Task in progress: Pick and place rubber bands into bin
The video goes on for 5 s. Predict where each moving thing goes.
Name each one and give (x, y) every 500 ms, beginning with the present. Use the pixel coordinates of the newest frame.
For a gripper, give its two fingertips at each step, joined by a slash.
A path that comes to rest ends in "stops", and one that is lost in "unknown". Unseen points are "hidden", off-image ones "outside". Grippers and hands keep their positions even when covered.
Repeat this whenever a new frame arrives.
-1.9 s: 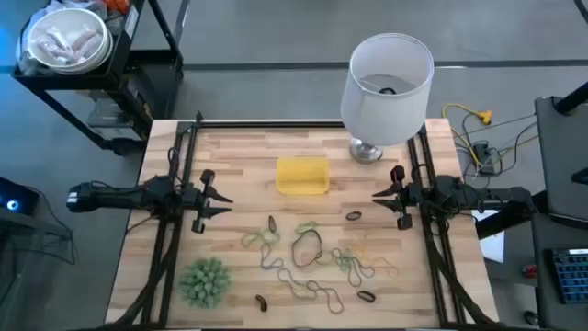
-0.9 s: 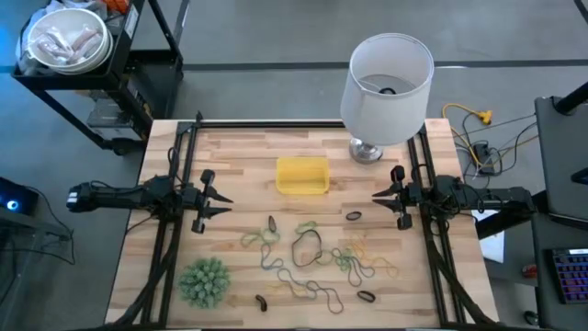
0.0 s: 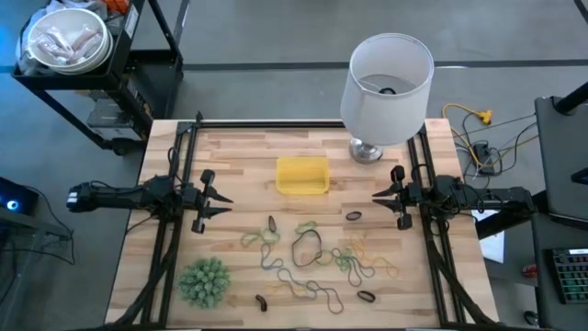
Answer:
robot's left gripper: (234, 204)/(233, 210) (234, 205)/(233, 210) (234, 205)/(233, 210) (234, 205)/(233, 210) (234, 204)/(233, 210) (233, 202)/(232, 208) (230, 199)/(229, 204) (224, 195)/(223, 201) (230, 199)/(230, 205) (230, 204)/(229, 210) (249, 188)/(248, 194)
robot's right gripper: (372, 200)/(372, 197) (372, 200)/(372, 197) (372, 200)/(372, 197) (372, 200)/(372, 197) (372, 200)/(372, 197) (372, 200)/(372, 196) (375, 196)/(375, 193) (387, 208)/(387, 204) (379, 211)/(378, 208) (379, 206)/(378, 203) (356, 200)/(355, 196)

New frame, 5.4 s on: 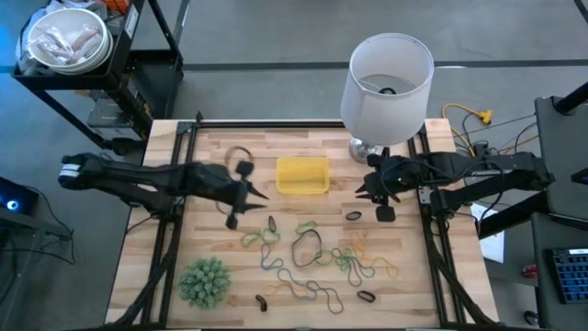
small black rubber band: (272, 223) (272, 223) hidden hidden hidden hidden hidden hidden hidden (289, 180) (289, 180)
robot's left gripper: (269, 201)/(267, 206) (274, 209)/(272, 214) (276, 222)/(274, 227) (271, 224)/(270, 228) (274, 227)/(272, 231) (274, 226)/(274, 227) (296, 204)/(296, 204) (296, 173)/(296, 173) (295, 169)/(295, 171) (295, 171)/(295, 175) (283, 197)/(282, 202)
robot's right gripper: (356, 198)/(356, 195) (346, 221)/(345, 218) (347, 231)/(346, 228) stops

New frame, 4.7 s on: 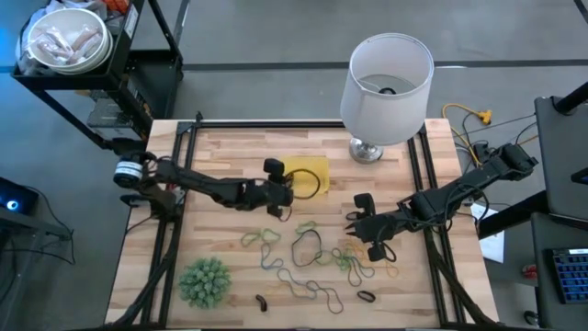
small black rubber band: (354, 216) (354, 216) hidden hidden hidden (329, 206) (325, 199) (319, 189) (314, 178) (309, 178) (304, 181)
robot's left gripper: (290, 179)/(290, 184) (283, 207)/(282, 212) (281, 209)/(280, 215) (280, 210)/(278, 215) (279, 210)/(278, 215) (259, 198)/(260, 203) (250, 194)/(251, 199) (250, 194)/(251, 199) (250, 194)/(251, 199) (253, 199)/(253, 205) (262, 212)/(261, 218)
robot's right gripper: (347, 233)/(346, 229) (344, 242)/(343, 239) (353, 225)/(352, 222) (352, 221)/(352, 218) (351, 219)/(351, 218) (334, 213)/(334, 213) (314, 195)/(314, 195) (312, 174)/(312, 174) (312, 176)/(312, 172) (309, 186)/(310, 178) (313, 219)/(311, 212)

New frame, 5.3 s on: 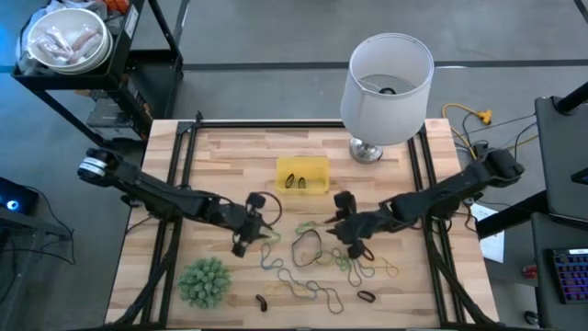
robot's left gripper: (273, 230)/(270, 236) (275, 224)/(274, 230) (270, 222)/(269, 227) (270, 224)/(269, 229) (271, 228)/(270, 233) (269, 230)/(269, 231) (278, 218)/(277, 218) (286, 206)/(286, 207) (280, 225)/(280, 225) (278, 222)/(277, 226) (275, 218)/(275, 222)

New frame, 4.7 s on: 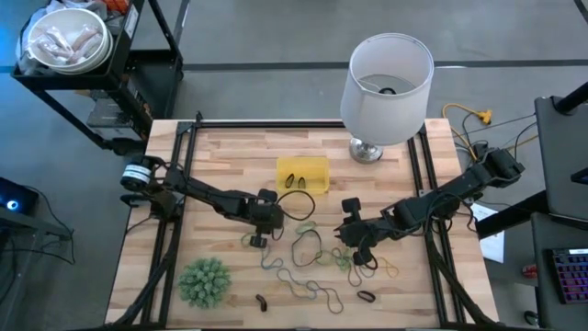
robot's left gripper: (276, 220)/(275, 224) (275, 222)/(275, 222) (276, 221)/(276, 221) (286, 209)/(286, 209) (295, 179)/(295, 179) (291, 168)/(291, 168) (294, 169)/(294, 174) (288, 176)/(288, 184) (267, 204)/(266, 212) stops
robot's right gripper: (335, 235)/(334, 231) (335, 235)/(334, 231) (335, 235)/(334, 231) (335, 235)/(334, 231) (335, 235)/(334, 231) (335, 235)/(334, 231) (335, 235)/(334, 231) (328, 238)/(327, 234) (309, 242)/(308, 238) (308, 236)/(307, 231) (308, 235)/(307, 232)

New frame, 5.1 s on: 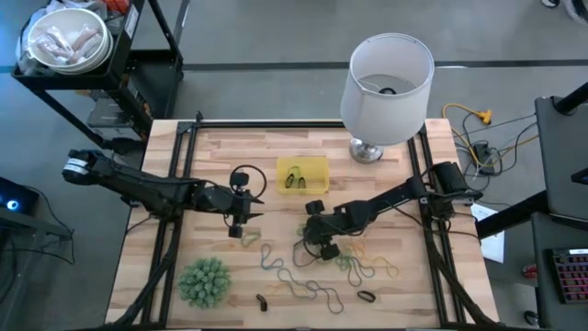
large black rubber band: (307, 249) (307, 249) (307, 249) (307, 250) (305, 226) (301, 201) (303, 179) (306, 163) (306, 166) (308, 174) (309, 173)
robot's right gripper: (308, 235)/(308, 232) (308, 235)/(308, 232) (308, 233)/(308, 233) (307, 233)/(307, 232) (306, 214)/(306, 214) (303, 188)/(303, 188) (307, 161)/(307, 161) (308, 153)/(308, 153) (309, 153)/(309, 153) (308, 155)/(309, 151) (308, 162)/(309, 156)

